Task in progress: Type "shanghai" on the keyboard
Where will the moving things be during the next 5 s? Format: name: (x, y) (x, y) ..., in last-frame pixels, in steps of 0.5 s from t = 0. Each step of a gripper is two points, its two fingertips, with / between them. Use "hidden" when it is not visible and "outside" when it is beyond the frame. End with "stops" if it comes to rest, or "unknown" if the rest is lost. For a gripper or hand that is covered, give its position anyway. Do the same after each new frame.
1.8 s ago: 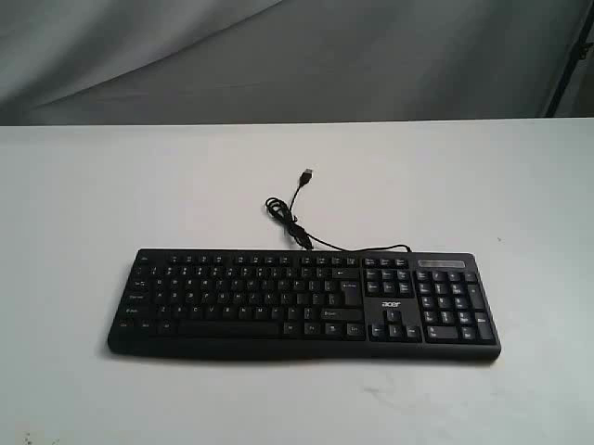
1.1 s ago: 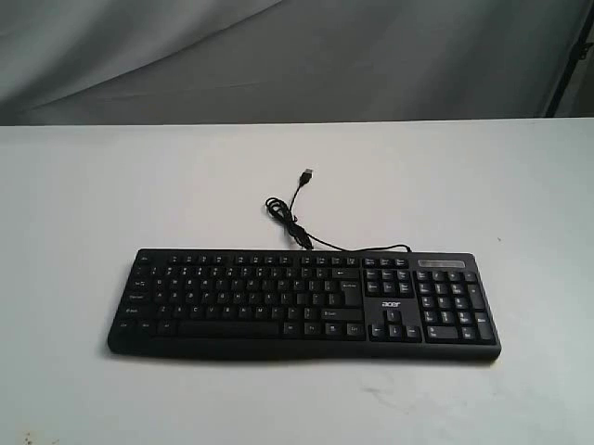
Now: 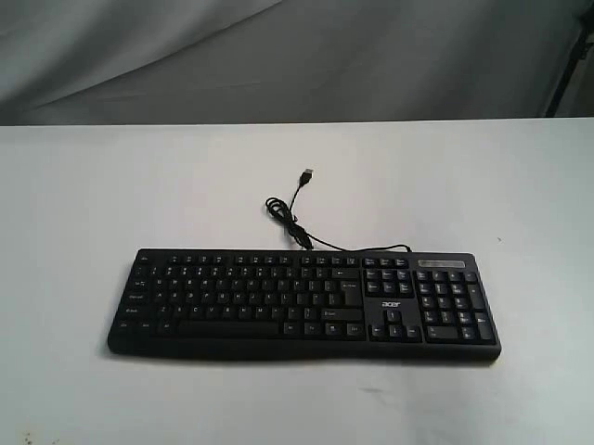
robot's right gripper: outside (344, 62)/(344, 62) (195, 242)/(195, 242) (148, 280)/(148, 280) (166, 287)/(166, 287) (170, 293)/(170, 293) (170, 274)/(170, 274) (234, 283)/(234, 283) (229, 294)/(229, 294) stops

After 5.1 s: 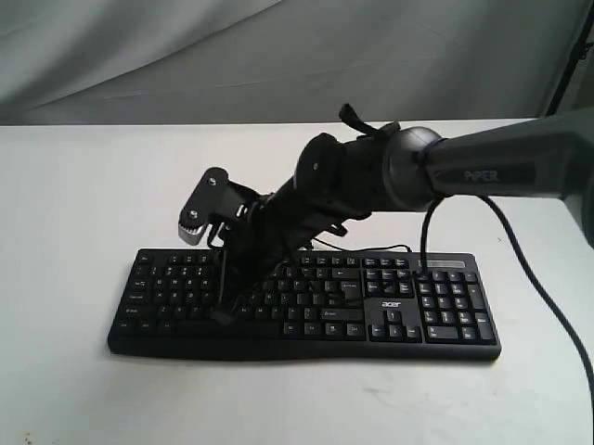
robot's right gripper: (216, 280)/(216, 280) (145, 286)/(145, 286) (150, 298)/(150, 298) (176, 264)/(176, 264) (233, 300)/(233, 300) (234, 308)/(234, 308) (223, 286)/(223, 286) (217, 287)/(217, 287) (215, 295)/(215, 295) (222, 283)/(222, 283) (226, 289)/(226, 289)

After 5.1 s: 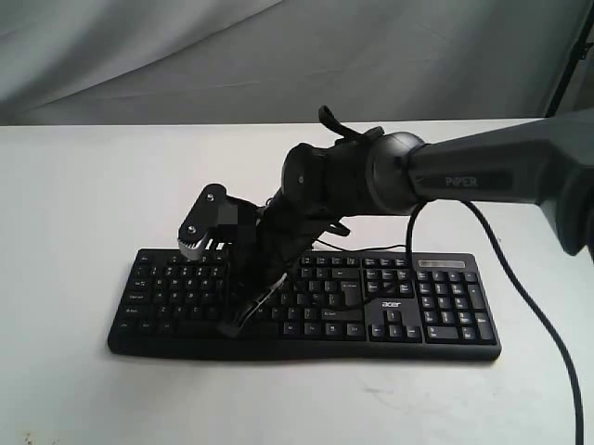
robot's right gripper: (228, 297)/(228, 297) (210, 274)/(210, 274) (147, 281)/(147, 281) (151, 294)/(151, 294) (233, 271)/(233, 271) (256, 272)/(256, 272) (259, 277)/(259, 277) (260, 279)/(260, 279) (261, 281)/(261, 281) (256, 268)/(256, 268) (258, 44)/(258, 44)

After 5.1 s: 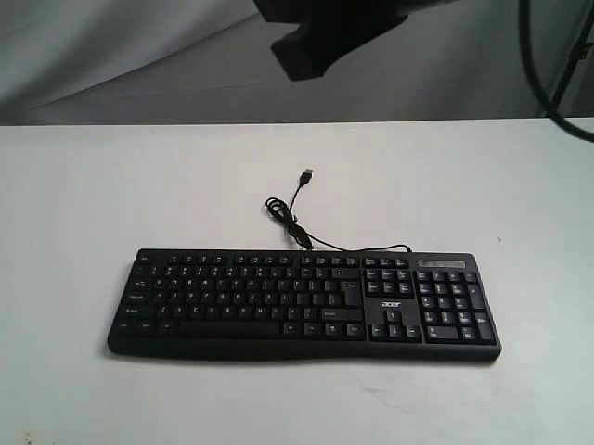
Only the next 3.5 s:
robot's right gripper: (266, 2)/(266, 2) outside outside outside stops

